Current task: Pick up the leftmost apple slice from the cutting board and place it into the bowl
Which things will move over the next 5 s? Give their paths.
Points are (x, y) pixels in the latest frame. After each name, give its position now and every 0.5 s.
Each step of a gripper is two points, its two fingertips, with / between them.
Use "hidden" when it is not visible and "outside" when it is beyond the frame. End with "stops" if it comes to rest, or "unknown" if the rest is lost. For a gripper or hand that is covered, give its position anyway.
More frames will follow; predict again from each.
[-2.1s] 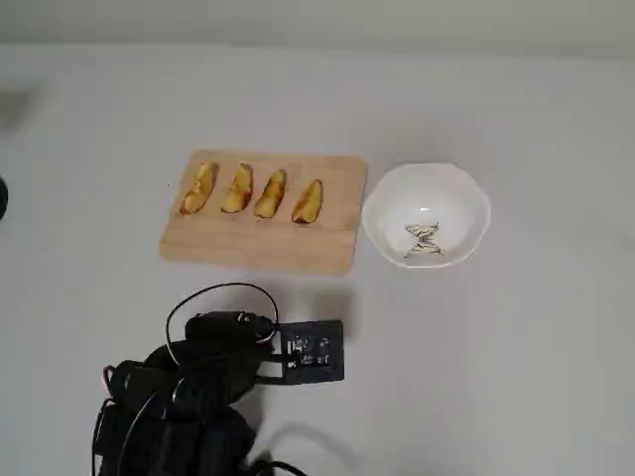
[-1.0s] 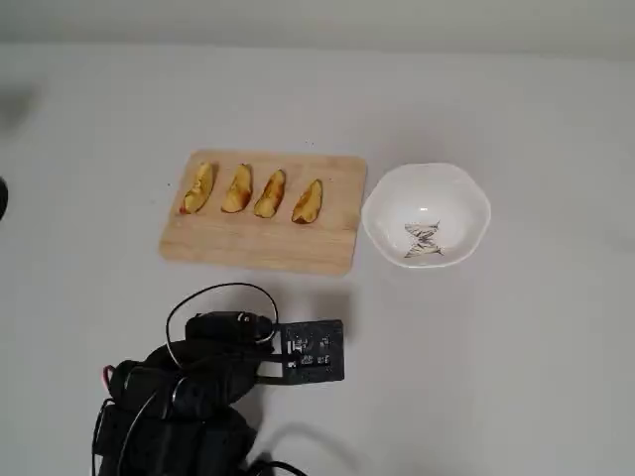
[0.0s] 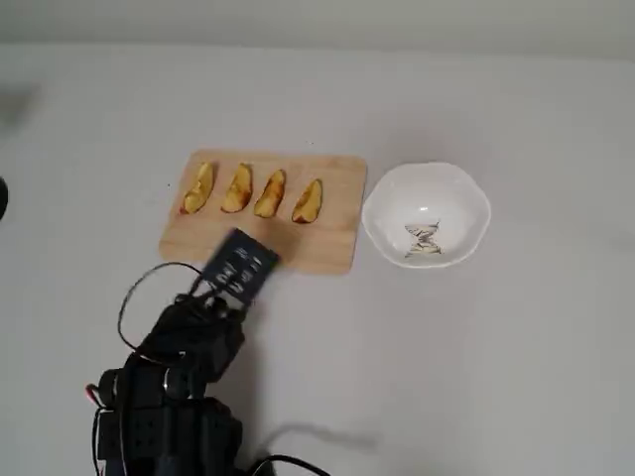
apple slice: (198, 188) (198, 188) (200, 188) (205, 186) (202, 174) (275, 192) (348, 211) (407, 226) stops
black robot gripper: (219, 316)/(211, 311) (214, 253)/(195, 244) (210, 201)/(185, 190) (211, 194)/(195, 185) (200, 183)/(189, 172) (268, 191)/(273, 170) (336, 199)/(357, 168) (390, 204)/(419, 168) (352, 199)/(362, 175) (221, 201)/(221, 191) (209, 265)/(207, 256)

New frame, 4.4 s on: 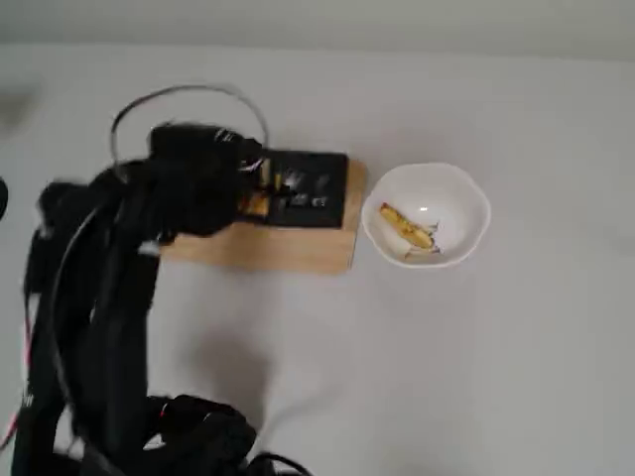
black robot gripper: (223, 188)/(223, 178) (211, 252)/(210, 243) (199, 315)/(196, 307) (190, 331)/(186, 324) (198, 334)/(195, 326) (208, 331)/(206, 323) stops

